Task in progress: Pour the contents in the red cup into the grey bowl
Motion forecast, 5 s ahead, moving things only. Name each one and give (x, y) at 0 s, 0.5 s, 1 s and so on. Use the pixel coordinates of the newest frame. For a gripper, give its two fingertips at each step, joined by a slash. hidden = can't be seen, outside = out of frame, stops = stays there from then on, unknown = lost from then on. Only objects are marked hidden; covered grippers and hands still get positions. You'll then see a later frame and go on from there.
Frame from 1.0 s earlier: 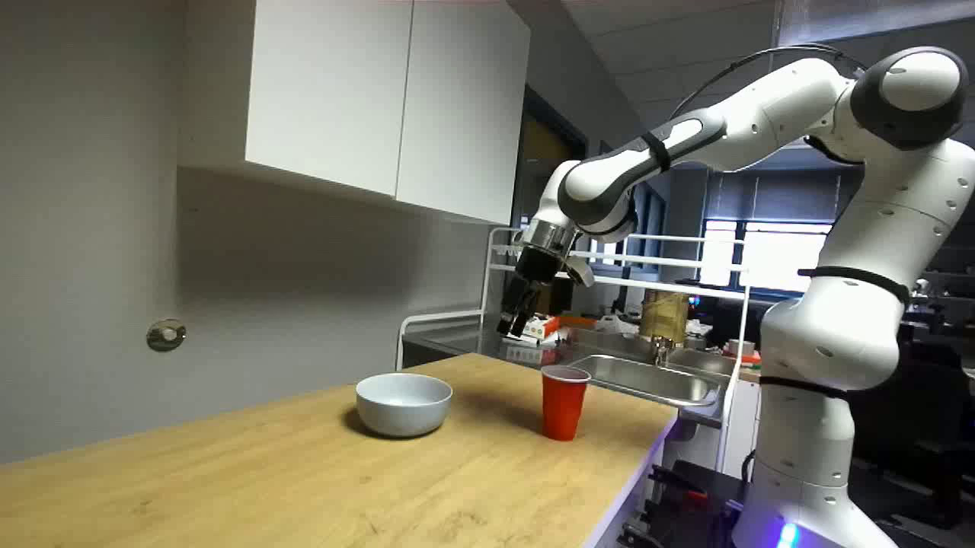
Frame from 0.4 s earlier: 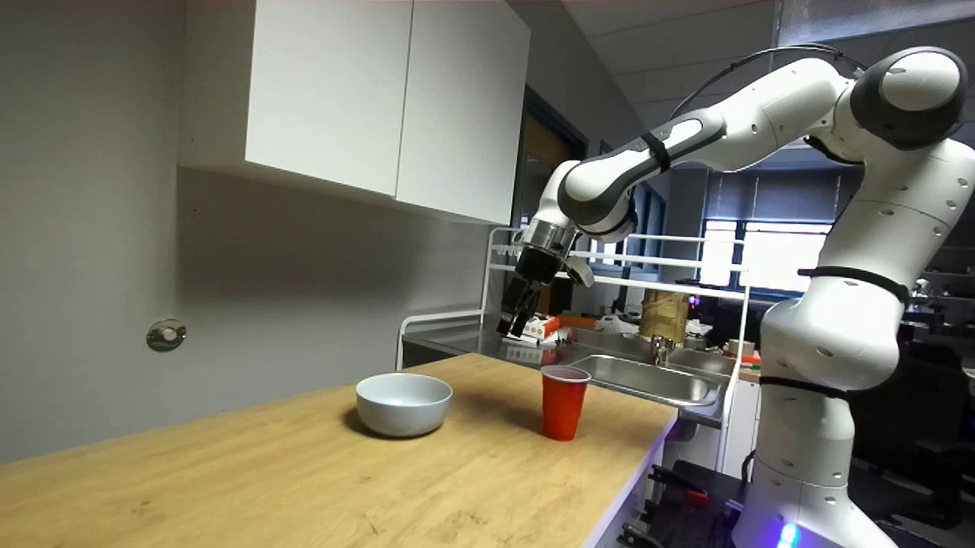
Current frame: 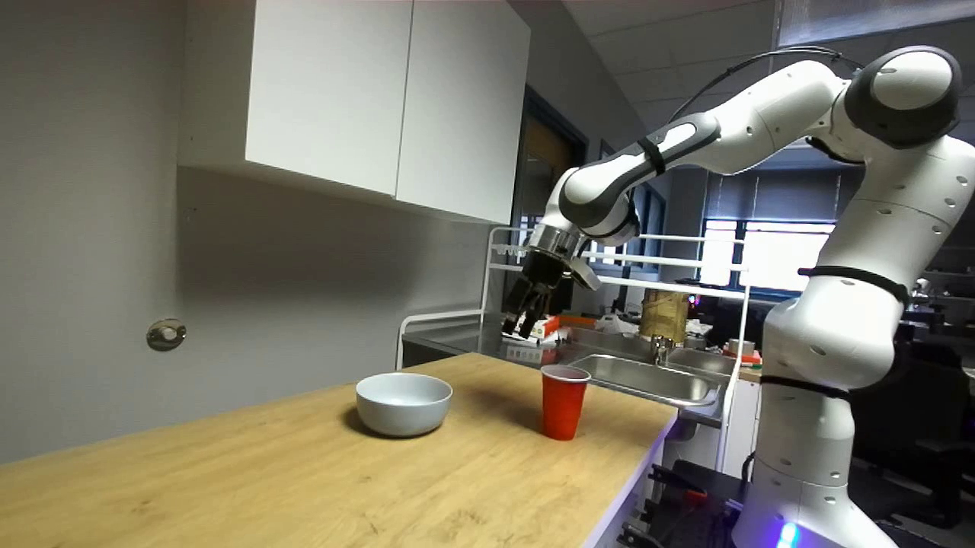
red plastic cup: (564, 402) (564, 402) (564, 402) (563, 401) (561, 401) (558, 398) (543, 383) (503, 350) (461, 346) (445, 332) (432, 316)
gripper: (523, 336)/(509, 333) (561, 359)/(541, 351) (587, 373)/(563, 364) (591, 377)/(566, 367) (590, 378)/(565, 374) (580, 384)/(571, 384) (560, 367)/(559, 367) (521, 337)/(520, 337) (479, 331)/(478, 331) (448, 316)/(447, 317) (437, 300)/(436, 301)

